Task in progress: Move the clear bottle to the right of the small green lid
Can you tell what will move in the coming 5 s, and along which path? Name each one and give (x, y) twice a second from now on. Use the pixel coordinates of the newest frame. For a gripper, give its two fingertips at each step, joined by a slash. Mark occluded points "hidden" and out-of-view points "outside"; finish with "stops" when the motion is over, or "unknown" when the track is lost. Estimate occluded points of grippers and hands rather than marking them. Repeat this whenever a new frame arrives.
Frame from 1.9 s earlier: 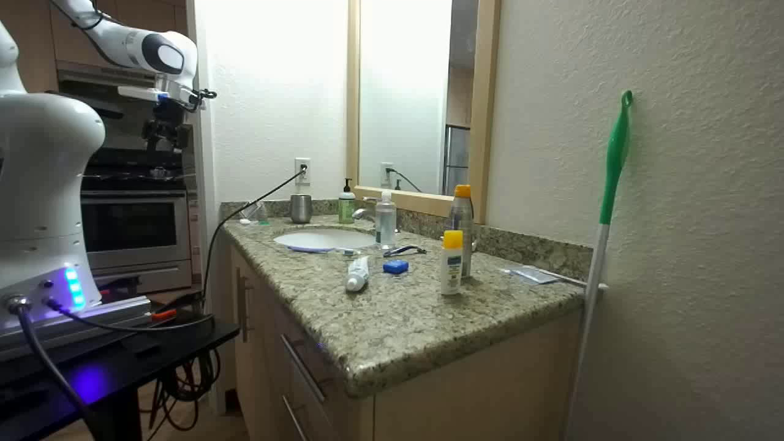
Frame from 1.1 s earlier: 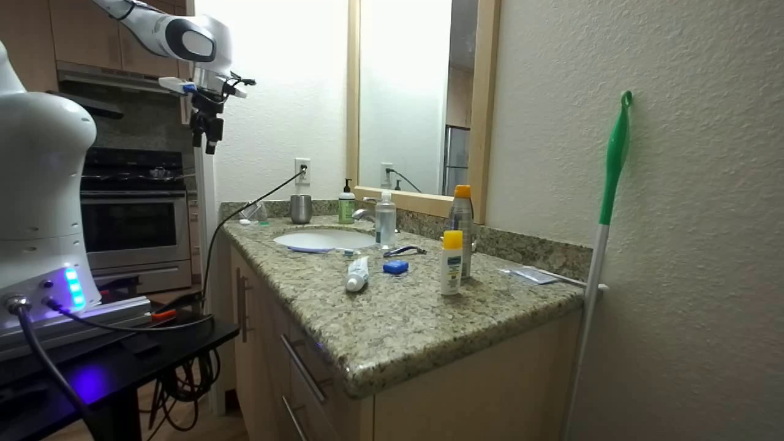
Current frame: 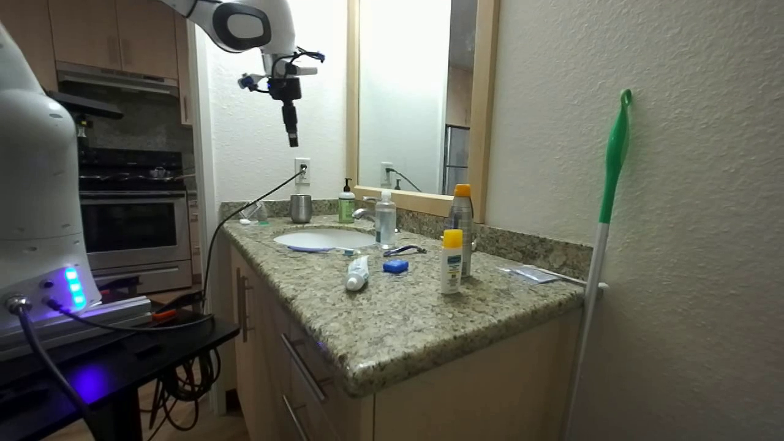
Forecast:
gripper: (295, 147)/(293, 140) (311, 147)/(311, 141) (360, 176)/(366, 170) (363, 174)/(371, 167) (380, 165)/(392, 159) (378, 176)/(390, 171) (378, 191)/(390, 186) (377, 201)/(389, 196) (378, 204)/(390, 200) (379, 215)/(393, 212) (381, 217)/(391, 214)

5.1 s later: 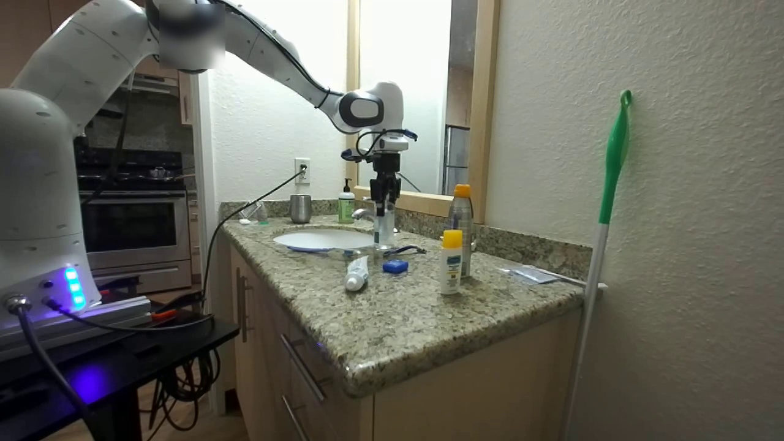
clear bottle: (385, 221) (364, 218) (344, 215) (329, 210) (317, 203) (313, 190) (305, 184) (282, 176) (270, 183) (263, 190) (257, 198)
gripper: (381, 217)/(390, 215) (375, 211)/(383, 209) (333, 205)/(337, 206) (334, 211)/(338, 212) (317, 202)/(315, 207) (318, 177)/(311, 182) (311, 177)/(302, 182) (289, 169)/(276, 172) (280, 177)/(264, 177) (268, 190)/(252, 190) (259, 198)/(243, 199)

